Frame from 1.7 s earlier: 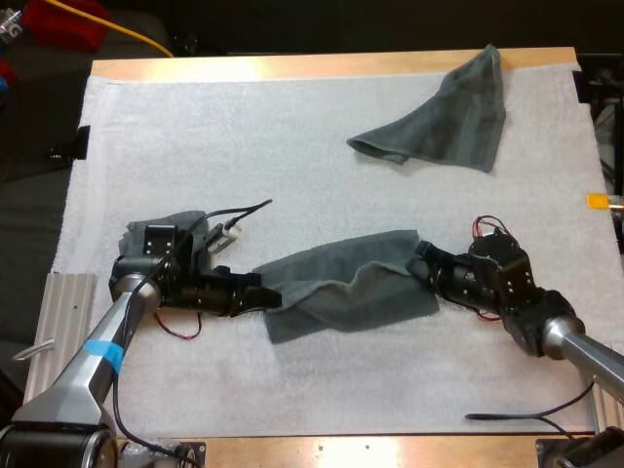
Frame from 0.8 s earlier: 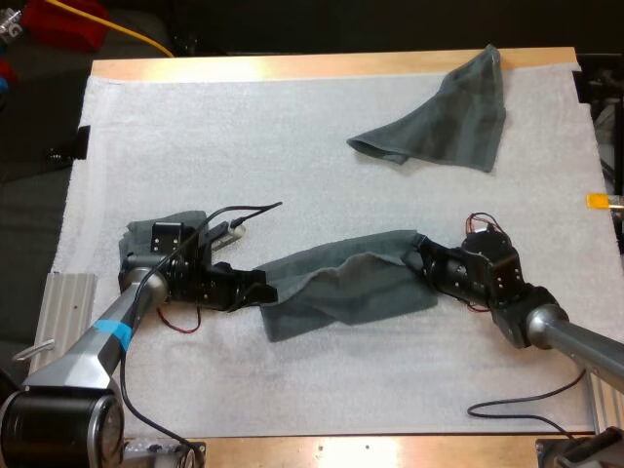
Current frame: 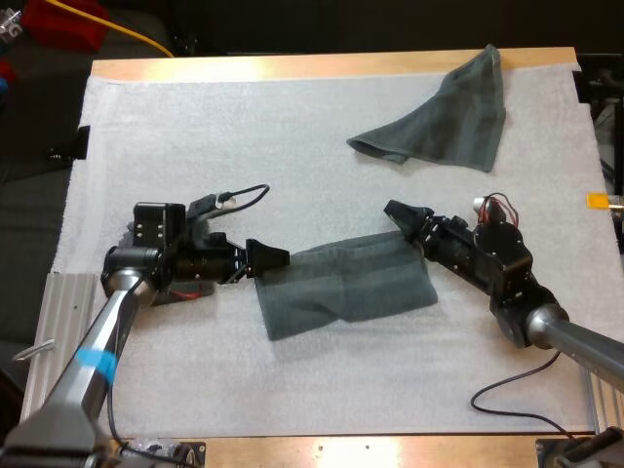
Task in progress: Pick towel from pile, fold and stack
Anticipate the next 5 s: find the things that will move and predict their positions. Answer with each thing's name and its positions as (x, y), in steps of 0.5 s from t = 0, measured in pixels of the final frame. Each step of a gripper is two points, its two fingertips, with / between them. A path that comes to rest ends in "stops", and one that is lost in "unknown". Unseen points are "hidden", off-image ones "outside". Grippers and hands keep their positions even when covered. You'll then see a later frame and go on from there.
robot's left gripper: (271, 260)/(291, 249) (258, 258)/(281, 253) (252, 279)/(282, 279) (249, 306)/(283, 315) (248, 318)/(281, 329) (248, 322)/(281, 333) (248, 326)/(281, 336) (246, 334)/(279, 343) stops
robot's right gripper: (388, 208)/(413, 210) (388, 222)/(412, 221) (404, 254)/(435, 247) (420, 274)/(455, 263) (443, 263)/(489, 250) (469, 256)/(512, 247) (445, 263)/(478, 254) (429, 260)/(455, 256) (423, 253)/(447, 253) (395, 267)/(419, 267) (378, 276)/(402, 274)

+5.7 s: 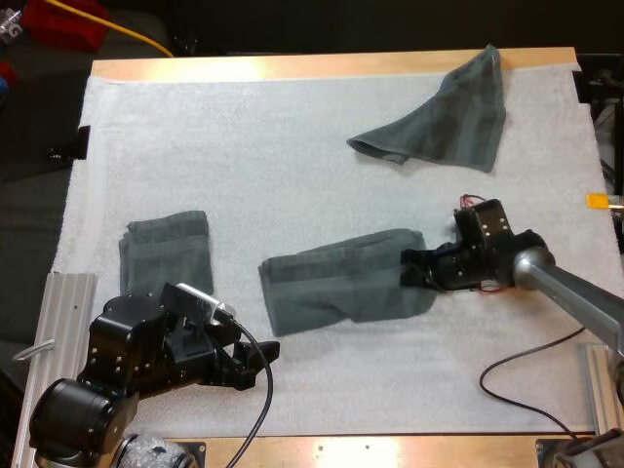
dark grey towel: (348, 282) (393, 279) (430, 279) (411, 278) (394, 278) (388, 279) (386, 279) stops
robot's left gripper: (246, 334)/(279, 343) (251, 338)/(283, 348) (251, 338)/(283, 348) (251, 338)/(283, 348) (255, 342)/(285, 352) stops
robot's right gripper: (409, 273)/(410, 272) (455, 275)/(457, 275) (495, 274)/(497, 274) (455, 272)/(457, 272) (404, 269)/(405, 269) (380, 277)/(382, 277) (379, 275)/(380, 275) (345, 275)/(371, 273) (325, 295)/(350, 289) (329, 292)/(356, 286) (364, 289)/(403, 272)

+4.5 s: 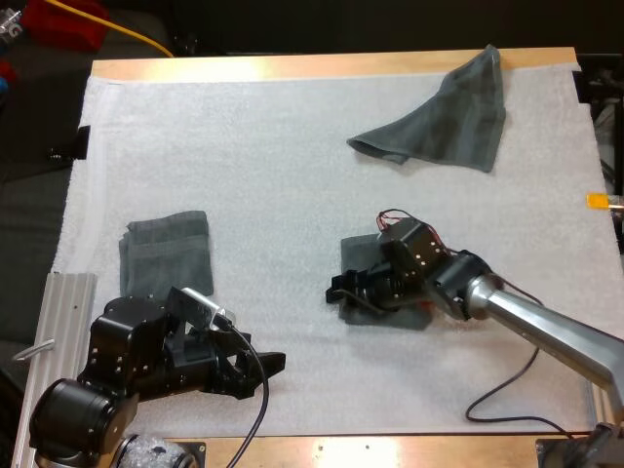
robot's left gripper: (254, 345)/(285, 355) (255, 345)/(285, 355) (254, 345)/(285, 355) (264, 319)/(295, 327) (287, 287)/(317, 283) (303, 275)/(333, 266) (312, 288)/(340, 274) (323, 285)/(349, 268) (335, 290)/(362, 271) (358, 297)/(389, 278) (372, 298)/(397, 285)
robot's right gripper: (329, 292)/(356, 286) (364, 289)/(403, 272) (397, 302)/(439, 278) (408, 307)/(450, 281) (408, 307)/(450, 281) (408, 307)/(450, 281) (409, 309)/(452, 283) stops

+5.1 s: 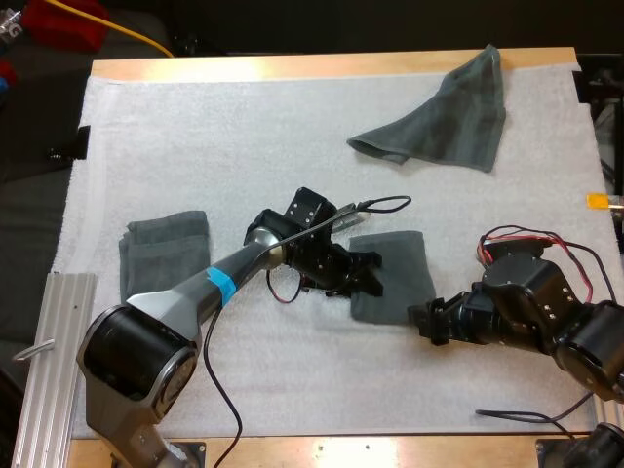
dark grey towel: (391, 279) (378, 281) (325, 247) (264, 227) (223, 223) (203, 231) (185, 240) (166, 248) (161, 260) stops
robot's left gripper: (377, 295)/(392, 288) (367, 288)/(368, 288) (328, 245)/(330, 244) (266, 223)/(267, 223) (220, 219)/(221, 219) (204, 226)/(205, 226) (177, 239)/(178, 239) (142, 248)/(158, 244) (99, 267)/(138, 262) (132, 239)/(170, 233) (146, 221)/(182, 214)

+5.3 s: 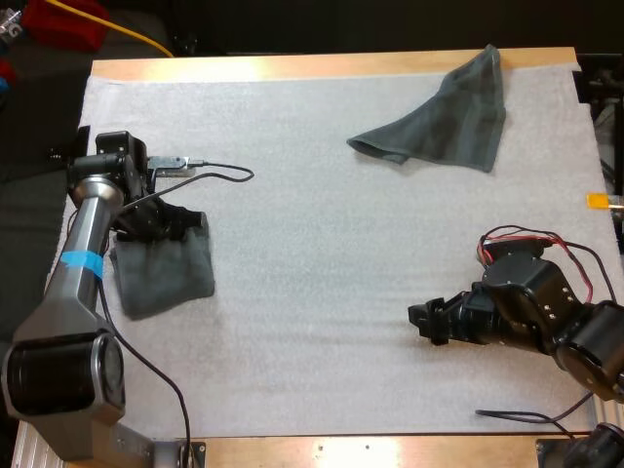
robot's left gripper: (154, 229)/(188, 222) (165, 224)/(198, 217) (162, 216)/(196, 209) (138, 212)/(175, 205) (148, 238)/(184, 231) (160, 257)/(194, 251) (155, 249)/(190, 242) (150, 263)/(186, 256) (163, 278)/(197, 271) (157, 244)/(192, 236) (147, 212)/(183, 205)
robot's right gripper: (412, 313)/(454, 287) (412, 313)/(454, 287) (412, 313)/(454, 287) (398, 304)/(438, 279) (382, 298)/(419, 272) stops

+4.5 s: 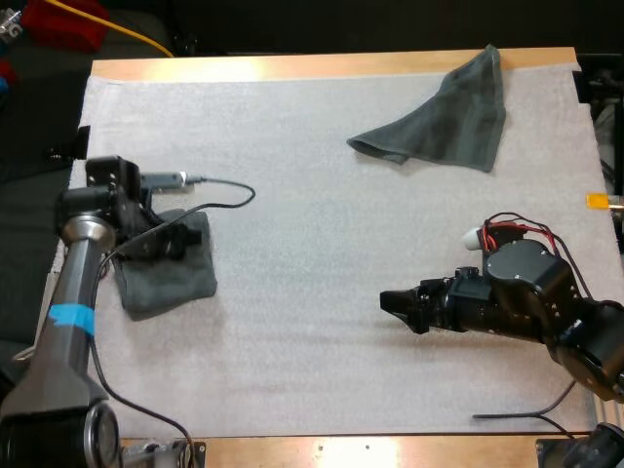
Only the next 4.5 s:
robot's left gripper: (157, 244)/(192, 236) (147, 212)/(183, 205) (150, 216)/(185, 209) (162, 234)/(195, 227) (160, 212)/(194, 205) (135, 195)/(174, 188) (165, 208)/(207, 208) (144, 225)/(196, 226) (139, 236)/(192, 238) (127, 262)/(182, 264)
robot's right gripper: (383, 299)/(419, 272) (383, 299)/(419, 272) (383, 299)/(419, 272) (383, 299)/(419, 272) (383, 299)/(419, 272) (383, 299)/(419, 272) (414, 268)/(458, 247) (494, 263)/(546, 252) (547, 267)/(603, 261) (564, 279)/outside

